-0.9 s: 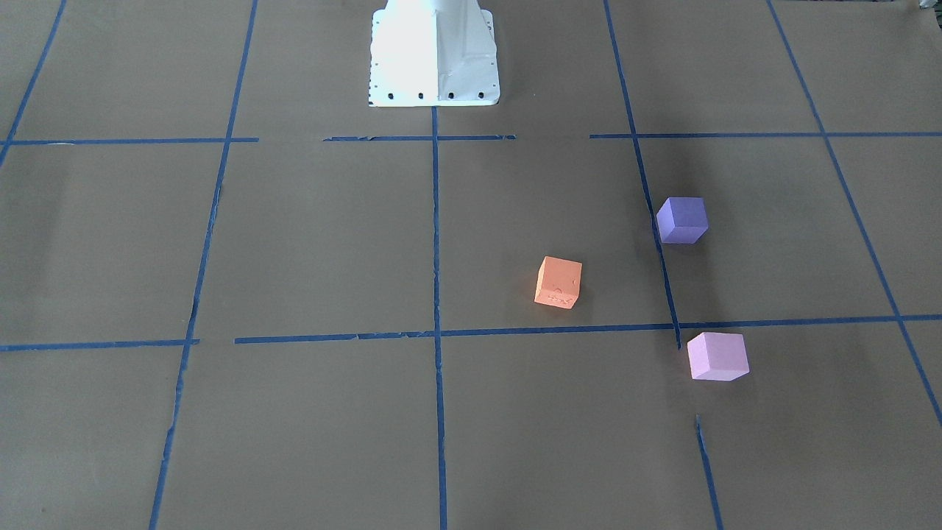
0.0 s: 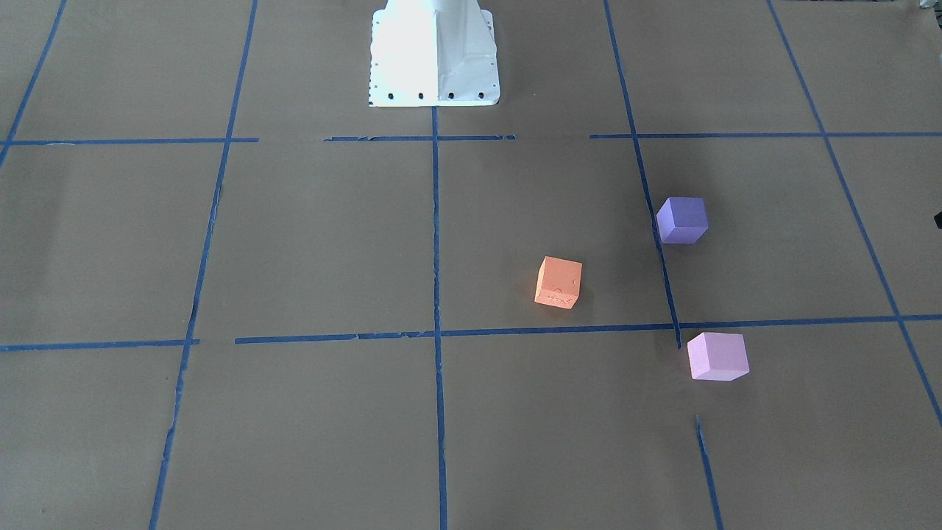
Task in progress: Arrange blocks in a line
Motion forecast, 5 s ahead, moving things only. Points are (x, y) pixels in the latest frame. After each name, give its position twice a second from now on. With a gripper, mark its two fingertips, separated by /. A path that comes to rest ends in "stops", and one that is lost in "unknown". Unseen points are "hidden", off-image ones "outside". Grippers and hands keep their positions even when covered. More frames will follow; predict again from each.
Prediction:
orange block: (558, 283) (558, 283) (558, 283) (558, 283) (558, 283) (559, 284) (614, 285) (677, 285) (715, 286) (712, 287) (706, 286)
robot's left gripper: outside/(938, 226) (808, 275)/(751, 263) (635, 280)/(581, 269) (597, 286)/(545, 277) (584, 285)/(534, 276) (581, 290)/(535, 281) (603, 293)/(571, 289) (711, 289)/(680, 290) (726, 288)/(696, 290) (730, 288)/(691, 290) (758, 287)/(707, 291)

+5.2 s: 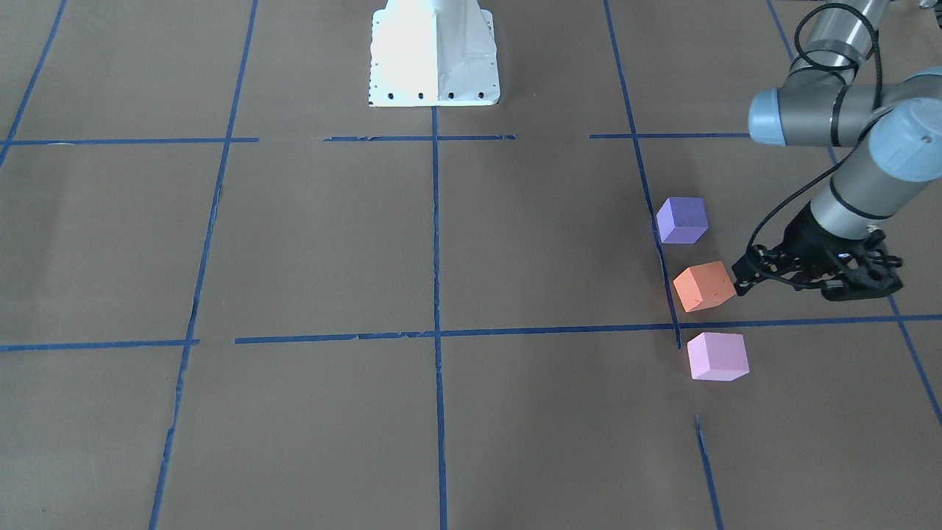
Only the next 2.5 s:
robot's left gripper: (792, 288)/(740, 292) outside/(930, 253) outside outside stops

